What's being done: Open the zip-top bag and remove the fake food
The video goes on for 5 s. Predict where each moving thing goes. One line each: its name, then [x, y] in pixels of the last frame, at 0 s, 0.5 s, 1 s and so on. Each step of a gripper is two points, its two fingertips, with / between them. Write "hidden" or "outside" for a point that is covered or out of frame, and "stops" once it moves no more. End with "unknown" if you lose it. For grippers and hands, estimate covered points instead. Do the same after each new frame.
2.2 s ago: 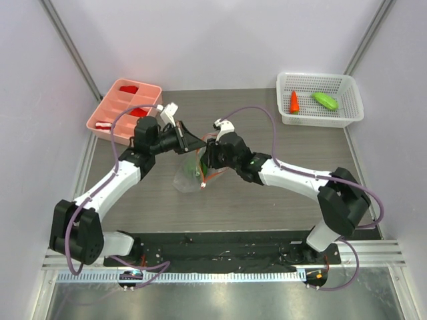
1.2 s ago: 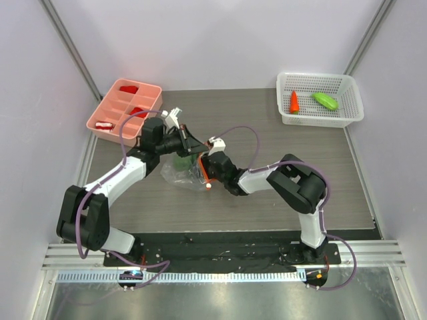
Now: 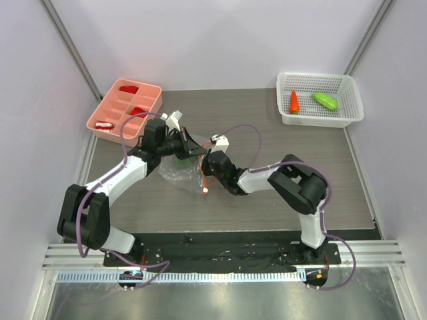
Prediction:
clear zip-top bag with orange zipper: [185, 162] [190, 165] [193, 165] [194, 162] [191, 160] [191, 160] [191, 160] [191, 160] [194, 162] [197, 164] [191, 160]
thin dark green cucumber: [195, 162] [206, 164] [215, 166] [227, 166] [258, 145] [300, 98] hidden hidden [306, 103] stops
green bell pepper: [184, 159] [185, 160] [184, 159] [184, 157] [183, 159] [183, 159] [183, 159] [183, 159] [187, 161] [193, 164] [191, 161]
robot's left gripper: [206, 151]/[206, 151] [208, 153]/[208, 153] [212, 157]/[212, 157] [206, 150]/[206, 150] [203, 148]/[203, 148] [203, 148]/[203, 148] [203, 148]/[203, 148] [203, 148]/[203, 148] [204, 147]/[204, 147] [210, 145]/[210, 145] [206, 140]/[206, 140]
robot's right gripper: [201, 162]/[202, 162] [210, 170]/[211, 170] [219, 161]/[220, 161] [235, 181]/[236, 180] [266, 152]/[267, 152] [302, 110]/[303, 110] [303, 96]/[315, 103] [266, 118]/[280, 123] [221, 158]/[225, 158] [202, 158]/[206, 158] [191, 161]/[205, 160]

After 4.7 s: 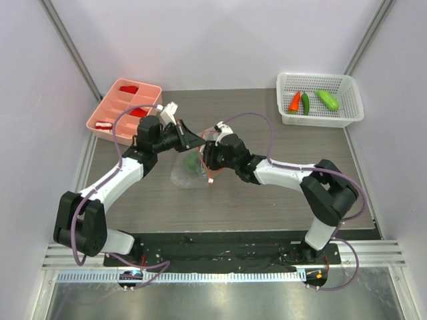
clear zip-top bag with orange zipper: [194, 162] [189, 158] [185, 153] [190, 155] [193, 157] [196, 159] [199, 162] [199, 162] [202, 159] stops
green bell pepper: [193, 163] [189, 159] [179, 152] [186, 157] [190, 159] [191, 160] [194, 162] [195, 162] [197, 159] stops
robot's left gripper: [207, 141]/[207, 141] [205, 139]/[205, 139] [210, 147]/[210, 147] [211, 152]/[211, 152] [200, 144]/[203, 144] [184, 141]/[184, 141] [186, 156]/[186, 156] [191, 159]/[191, 159] [181, 154]/[189, 149] [171, 166]/[179, 153] [172, 169]/[177, 154]
robot's right gripper: [197, 161]/[203, 161] [189, 161]/[204, 158] [175, 163]/[192, 157] [182, 163]/[198, 158] [188, 168]/[204, 163] [190, 173]/[204, 167] [189, 173]/[203, 166] [190, 169]/[203, 164] [195, 165]/[204, 162] stops

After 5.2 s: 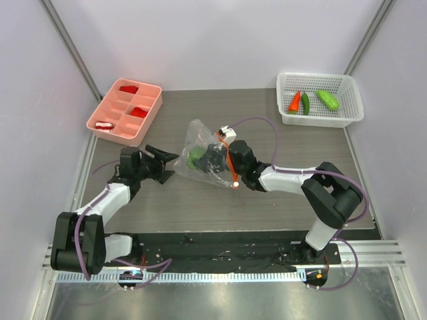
clear zip-top bag with orange zipper: [204, 157] [206, 158] [211, 159] [211, 160] [208, 161] [205, 164] [201, 165] [197, 165] [198, 163] [200, 159] [200, 159]
green bell pepper: [196, 158] [196, 158] [199, 160] [199, 161] [198, 163] [201, 167] [205, 175] [211, 184] [209, 181] [206, 176] [206, 176]
robot's left gripper: [174, 170]/[177, 155] [179, 161]/[179, 161] [175, 175]/[179, 158] [187, 188]/[188, 169] [189, 174]/[189, 168] [182, 170]/[182, 170] [177, 169]/[177, 169] [170, 170]/[170, 169] [149, 157]/[156, 143] [200, 165]/[207, 168] [206, 169]/[213, 172]
robot's right gripper: [196, 163]/[204, 161] [194, 163]/[203, 161] [199, 165]/[208, 162] [198, 164]/[208, 162] [195, 168]/[205, 165] [200, 172]/[210, 168] [205, 182]/[214, 178] [213, 191]/[221, 187] [208, 181]/[217, 178] [206, 178]/[215, 176] [205, 179]/[214, 177]

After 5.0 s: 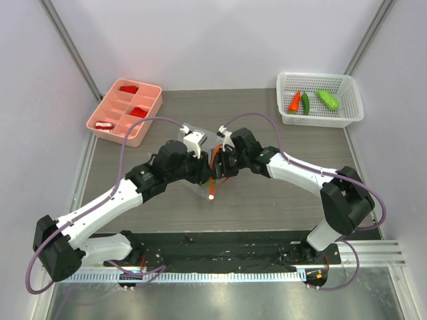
clear zip-top bag with orange zipper: [200, 159] [201, 160] [204, 161] [208, 162] [215, 160] [223, 154] [228, 144] [218, 138] [219, 148] [205, 147] [195, 143]
green bell pepper: [206, 176] [206, 177] [208, 178] [212, 181] [216, 180] [213, 179] [211, 177] [203, 172] [182, 207] [149, 231] [136, 229]
robot's left gripper: [206, 169]/[213, 172] [205, 162]/[213, 165] [213, 166]/[213, 166] [211, 170]/[211, 170] [200, 168]/[200, 168] [202, 167]/[202, 167] [202, 158]/[202, 158] [198, 151]/[198, 151] [210, 153]/[210, 153] [187, 150]/[187, 150] [169, 162]/[189, 155]
robot's right gripper: [205, 179]/[214, 177] [205, 179]/[214, 177] [208, 182]/[217, 181] [209, 185]/[218, 183] [218, 183]/[227, 180] [215, 177]/[222, 174] [217, 182]/[220, 176] [209, 179]/[207, 176] [211, 208]/[211, 208] [208, 195]/[216, 187] [210, 189]/[224, 179]

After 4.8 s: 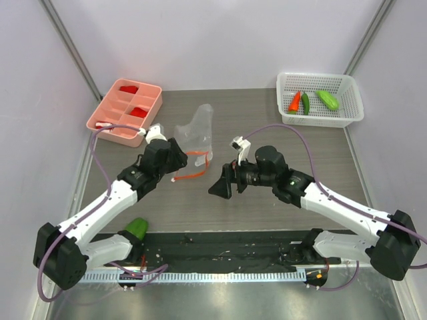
green bell pepper: [136, 229] [136, 229] [136, 229] [136, 229] [134, 229] [130, 228] [120, 224] [115, 221] stops
robot's left gripper: [175, 159]/[186, 155] [156, 167]/[178, 157] [97, 183]/[115, 161] [87, 185]/[106, 163] [87, 186]/[106, 164] [87, 186]/[107, 164] [88, 186]/[108, 165] [91, 187]/[112, 167] [104, 180]/[123, 158] [105, 212]/[113, 187] [110, 233]/[119, 210]
robot's right gripper: [209, 190]/[221, 180] [206, 189]/[220, 179] [154, 221]/[165, 205] [144, 241]/[150, 220] [139, 241]/[144, 219] [135, 242]/[139, 220] [128, 232]/[132, 218] [139, 209]/[141, 205] [162, 199]/[166, 193] [181, 199]/[186, 194] [189, 201]/[192, 195]

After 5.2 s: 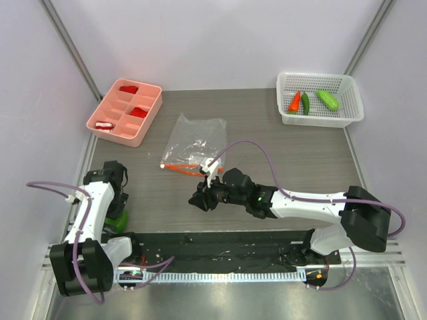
green bell pepper: [115, 221] [116, 221] [119, 213] [128, 213] [128, 214] [127, 215] [128, 202] [169, 152] [202, 158] [213, 164] [217, 166]
robot's left gripper: [111, 233]/[119, 211] [111, 228]/[118, 207] [114, 214]/[118, 203] [119, 205]/[128, 182] [120, 218]/[131, 196] [125, 227]/[133, 207] [124, 210]/[131, 193] [175, 160]/[179, 152] [204, 167]/[205, 165] [215, 174]/[215, 170] [217, 176]/[217, 170]
robot's right gripper: [189, 201]/[193, 195] [192, 201]/[196, 196] [196, 203]/[202, 194] [192, 204]/[200, 191] [191, 202]/[199, 189] [194, 203]/[202, 190] [193, 203]/[204, 188] [201, 195]/[210, 179] [212, 181]/[223, 159] [213, 181]/[224, 156] [213, 180]/[225, 155]

